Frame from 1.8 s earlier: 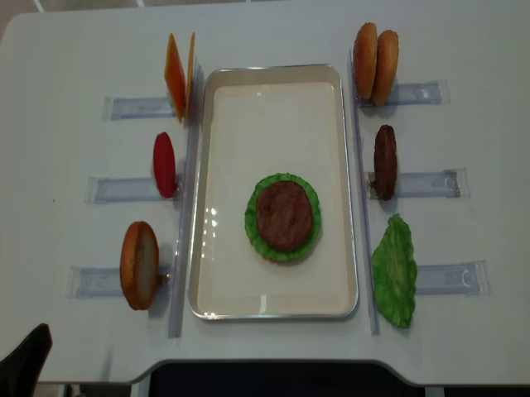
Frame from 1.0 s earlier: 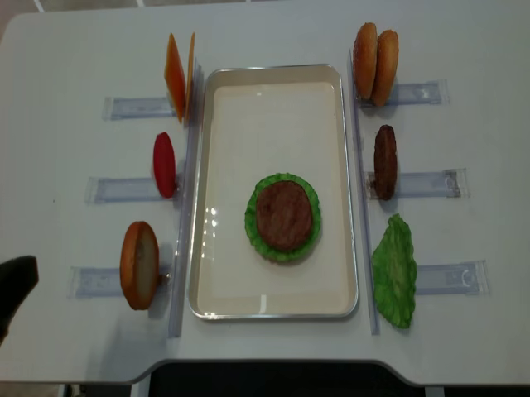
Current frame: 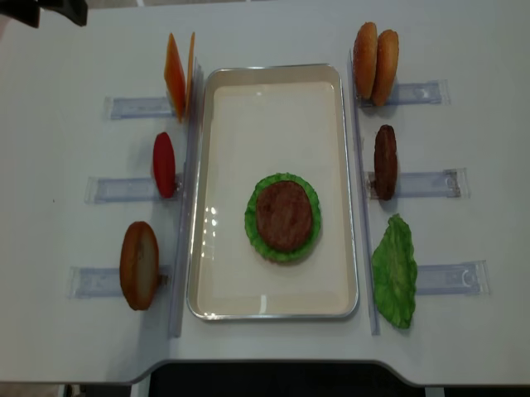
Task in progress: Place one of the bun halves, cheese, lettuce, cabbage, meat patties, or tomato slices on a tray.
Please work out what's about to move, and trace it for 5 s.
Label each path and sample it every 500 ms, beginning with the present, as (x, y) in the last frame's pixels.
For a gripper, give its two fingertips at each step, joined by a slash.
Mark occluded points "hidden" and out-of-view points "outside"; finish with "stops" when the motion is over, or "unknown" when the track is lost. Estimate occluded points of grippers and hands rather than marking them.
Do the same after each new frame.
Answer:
orange cheese slice: (190, 77) (190, 77) (190, 77) (190, 77) (190, 77) (190, 77) (190, 77) (190, 78) (189, 73) (184, 55) (179, 38)
black robot gripper: (84, 24)/(36, 26) outside outside (195, 7)/(155, 11) (204, 27)/(164, 27) (214, 51)/(176, 47) (210, 58)/(180, 56) (207, 66)/(184, 64) (204, 72)/(187, 70) outside outside

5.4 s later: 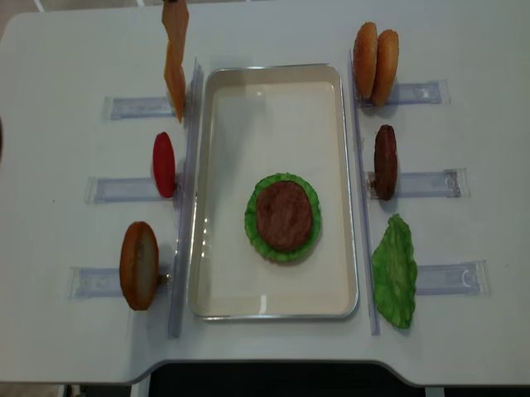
orange cheese slice: (176, 23) (179, 45) (210, 98) (258, 139) (278, 182) (298, 196) (291, 205) (287, 208) (284, 208) stops
black robot gripper: outside (177, 24)/(171, 26) (205, 76)/(198, 79) (251, 118)/(244, 121) (271, 163)/(264, 167) (291, 177)/(283, 181) (285, 188)/(278, 191) (279, 191)/(273, 195) (276, 193)/(269, 196) stops

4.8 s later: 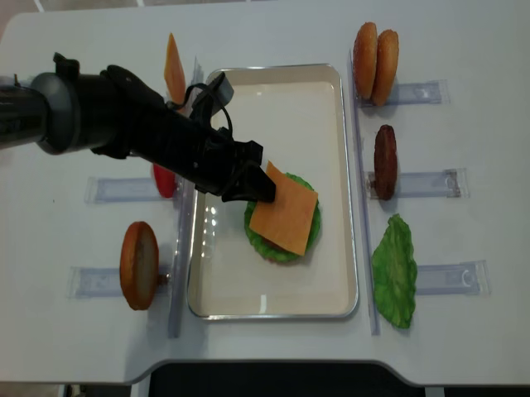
black robot gripper: (275, 194)/(268, 197) (271, 196)/(264, 200) (270, 189)/(259, 195) (271, 178)/(253, 188) (249, 160)/(228, 167) (210, 165)/(175, 162) (168, 159)/(124, 151) (109, 134)/(61, 129) (78, 155)/(25, 150) (71, 220)/(15, 210) (65, 285)/(6, 270)

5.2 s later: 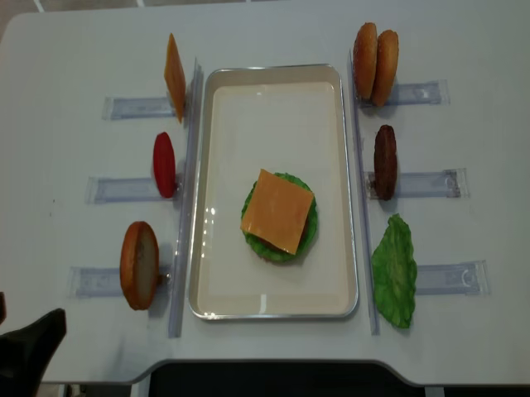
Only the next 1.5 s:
black robot gripper: (62, 311)/(2, 294) (54, 317)/(1, 300) (46, 323)/(0, 307) (39, 328)/(0, 312)

